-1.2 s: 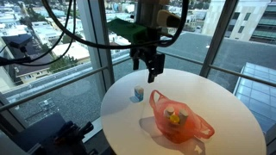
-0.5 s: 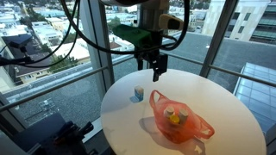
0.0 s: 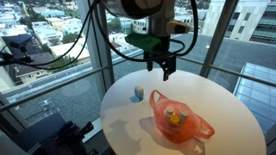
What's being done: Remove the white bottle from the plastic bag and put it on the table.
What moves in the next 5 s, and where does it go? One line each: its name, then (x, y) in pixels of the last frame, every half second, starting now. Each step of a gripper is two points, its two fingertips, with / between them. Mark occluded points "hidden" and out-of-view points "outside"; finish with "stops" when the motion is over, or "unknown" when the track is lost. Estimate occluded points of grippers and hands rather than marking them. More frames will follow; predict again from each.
white bottle: (182, 120) (182, 120) (182, 120) (182, 120) (182, 120) (182, 120) (182, 120) (182, 119) (181, 119) (179, 110) (176, 95)
gripper: (165, 80)/(150, 72) (179, 91)/(164, 81) (188, 108)/(173, 96) (193, 119)/(179, 105) (194, 123)/(182, 108) (195, 122)/(183, 108) (193, 119)/(181, 106) (191, 120)/(179, 107) (187, 121)/(180, 113) (188, 111)/(182, 104) (182, 92)/(175, 87)

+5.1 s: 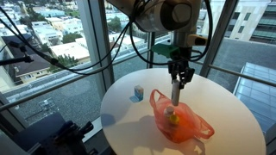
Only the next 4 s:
white bottle: (176, 93) (169, 80) (161, 76) (156, 82) (155, 91) (154, 96) (153, 101) stops
gripper: (181, 90)/(174, 85) (175, 74)/(168, 71) (164, 70)/(158, 67) (160, 78)/(154, 75) (160, 92)/(154, 88) (159, 97)/(153, 93) (157, 97)/(151, 93) (160, 95)/(152, 89) (166, 85)/(155, 79)

